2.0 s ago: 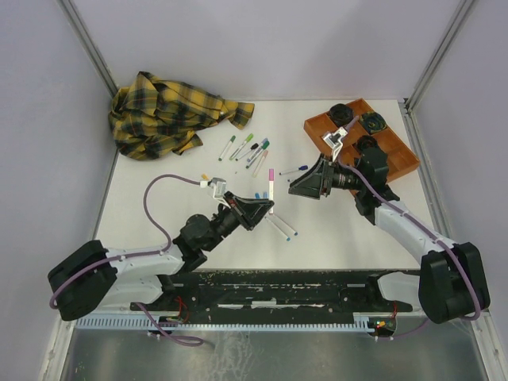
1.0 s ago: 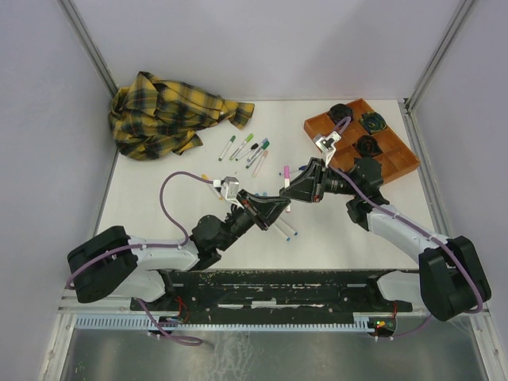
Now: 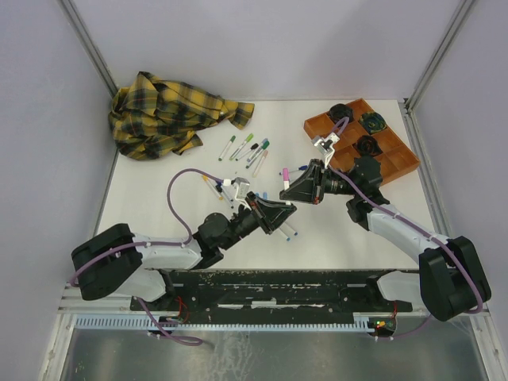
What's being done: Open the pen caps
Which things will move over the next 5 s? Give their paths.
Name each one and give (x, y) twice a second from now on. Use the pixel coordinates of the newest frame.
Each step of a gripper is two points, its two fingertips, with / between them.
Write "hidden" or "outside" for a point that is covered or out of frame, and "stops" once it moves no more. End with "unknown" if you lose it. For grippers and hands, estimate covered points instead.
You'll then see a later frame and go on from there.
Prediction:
white pen body with pink end: (287, 195) (289, 195) (289, 196) (288, 196) (291, 206) (291, 210) (291, 208) (286, 205) (291, 204) (297, 207) (295, 214)
pink pen cap: (285, 174) (287, 174) (285, 175) (282, 176) (282, 187) (282, 192) (283, 191) (254, 139) (239, 146) (234, 177) (232, 193)
robot's left gripper: (293, 204)/(295, 205) (296, 205)/(296, 205) (295, 203)/(296, 204) (269, 200)/(276, 208) (269, 178)/(274, 184) (284, 185)/(285, 187) (288, 185)/(288, 186) (271, 144)/(272, 145) (229, 119)/(230, 120) (232, 173)/(233, 173) (231, 186)/(232, 186)
robot's right gripper: (280, 195)/(280, 195) (279, 198)/(279, 194) (277, 196)/(277, 195) (277, 199)/(277, 198) (280, 210)/(280, 209) (280, 213)/(280, 212) (280, 213)/(280, 212) (274, 196)/(274, 194) (280, 212)/(281, 211) (292, 210)/(294, 209) (291, 220)/(293, 219)

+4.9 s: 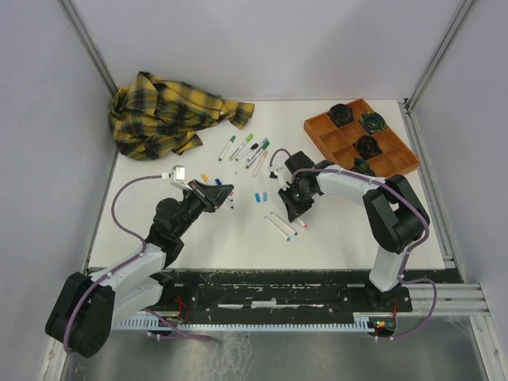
pink pen cap: (232, 193) (232, 195) (233, 198) (241, 202) (257, 209) (268, 204) (274, 198) hidden hidden (272, 193) (272, 193)
robot's left gripper: (231, 186)/(232, 186) (231, 187)/(231, 187) (232, 190)/(233, 190) (239, 196)/(240, 195) (258, 204)/(259, 204) (271, 200)/(272, 200) (276, 188)/(277, 188) (273, 190)/(275, 189) (271, 193)/(273, 192) (269, 190)/(275, 189) (247, 189)/(255, 188)
robot's right gripper: (292, 219)/(293, 218) (291, 220)/(293, 219) (290, 221)/(293, 219) (288, 220)/(292, 217) (288, 211)/(292, 207) (299, 206)/(304, 200) (303, 203)/(307, 197) (305, 200)/(310, 194) stops

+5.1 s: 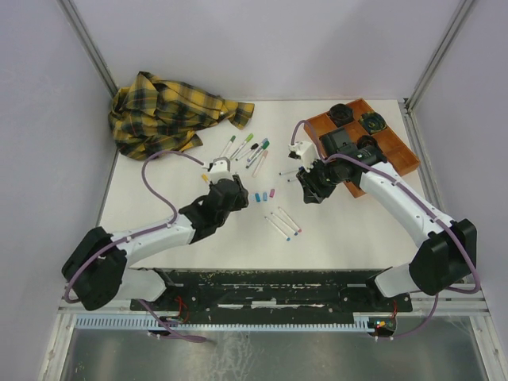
white pen body with yellow end: (214, 189) (214, 189) (214, 189) (214, 189) hidden (210, 187) (245, 195) (263, 199) (275, 199) (280, 199) (281, 202)
yellow pen cap: (205, 177) hidden hidden hidden hidden (206, 170) (242, 174) (262, 178) (272, 178) stops
robot's left gripper: (236, 192)/(245, 191) (209, 189)/(217, 186) (211, 192)/(218, 190) (212, 192)/(215, 191) (209, 196)/(210, 196) (210, 191)/(211, 190) (242, 197)/(243, 198) (263, 202)/(263, 203) (275, 202)/(275, 202) (280, 201)/(280, 201) (275, 201)/(282, 204)
robot's right gripper: (305, 200)/(310, 194) (305, 201)/(310, 194) (305, 201)/(309, 195) (305, 201)/(309, 195) (303, 202)/(308, 196) (291, 210)/(294, 204) (284, 202)/(287, 198) (280, 196)/(282, 192) (277, 196)/(278, 192) (273, 197)/(273, 196) (274, 198)/(274, 198)

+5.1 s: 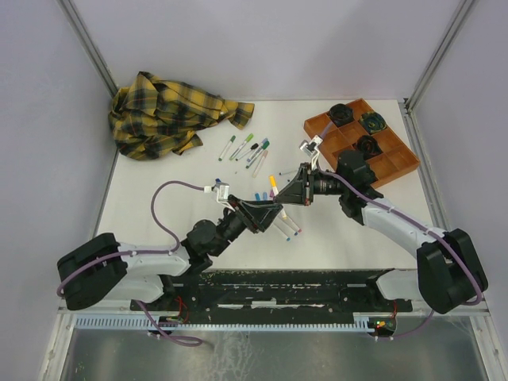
white pen body with yellow end: (281, 202) (283, 208) (283, 211) (281, 209) (278, 215) (287, 211) (299, 213) (301, 216) stops
yellow pen cap: (272, 181) (272, 187) (271, 191) (271, 190) (240, 142) (230, 150) (234, 176) (233, 187) (236, 191) (247, 195) hidden
robot's left gripper: (273, 201)/(281, 204) (250, 191)/(261, 196) (268, 189)/(275, 193) (277, 191)/(277, 191) (245, 139)/(245, 139) (228, 144)/(228, 144) (233, 173)/(233, 173) (232, 182)/(232, 182) (236, 186)/(236, 186) (243, 191)/(243, 191) (272, 191)/(272, 191)
robot's right gripper: (274, 199)/(274, 199) (277, 204)/(277, 204) (278, 210)/(278, 210) (277, 211)/(277, 211) (270, 209)/(270, 209) (284, 210)/(284, 210) (297, 213)/(297, 213) (297, 217)/(299, 215) (296, 217)/(299, 215) (295, 210)/(299, 208) (308, 192)/(312, 189)

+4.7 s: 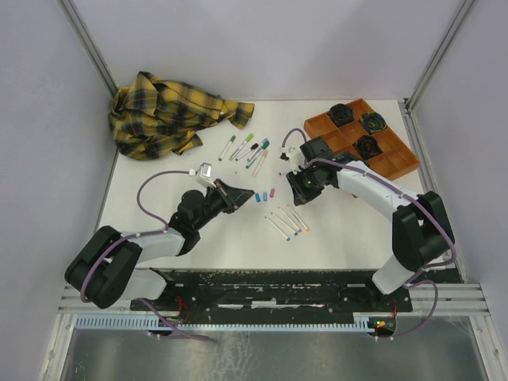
yellow pen cap: (252, 197) hidden hidden hidden (282, 193) stops
robot's left gripper: (253, 192)/(253, 192) (284, 188)/(284, 188) (283, 190)/(283, 190) (280, 192)/(283, 191) (280, 191)/(284, 190) (265, 185)/(269, 184) (229, 193)/(235, 192) (221, 198)/(225, 197) (224, 199)/(227, 198) (225, 199)/(225, 199) (220, 199)/(220, 199)
robot's right gripper: (296, 203)/(300, 200) (320, 183)/(326, 180) (322, 181)/(328, 178) (322, 181)/(328, 177) (322, 182)/(329, 178) (321, 182)/(328, 179) (320, 183)/(326, 179) (319, 183)/(326, 179) (319, 183)/(325, 179) (319, 183)/(325, 179) (311, 189)/(316, 185)

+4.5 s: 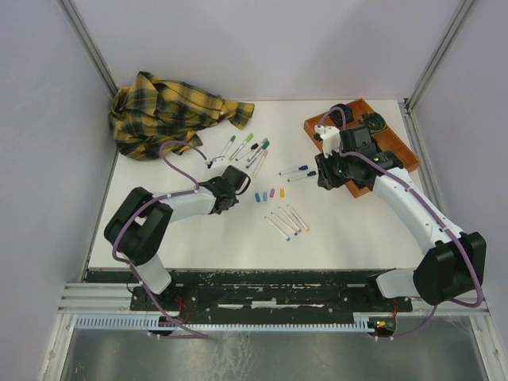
white pen with black cap: hidden hidden hidden (259, 188) (272, 185) (279, 185) (281, 188) (282, 191) (281, 197) (281, 201) (281, 202)
robot's left gripper: (225, 199)/(225, 199) (220, 199)/(220, 199) (233, 194)/(233, 194) (259, 193)/(259, 193) (276, 189)/(276, 189) (281, 189)/(281, 189) (276, 186)/(283, 190) (257, 176)/(267, 180) (274, 182)/(279, 185) (281, 183)/(283, 184) (282, 184)/(282, 184)
robot's right gripper: (319, 183)/(325, 180) (309, 192)/(314, 188) (297, 203)/(299, 199) (286, 204)/(288, 199) (276, 206)/(276, 199) (275, 205)/(276, 202) (277, 206)/(277, 206) (280, 208)/(280, 208) (281, 214)/(281, 214) stops

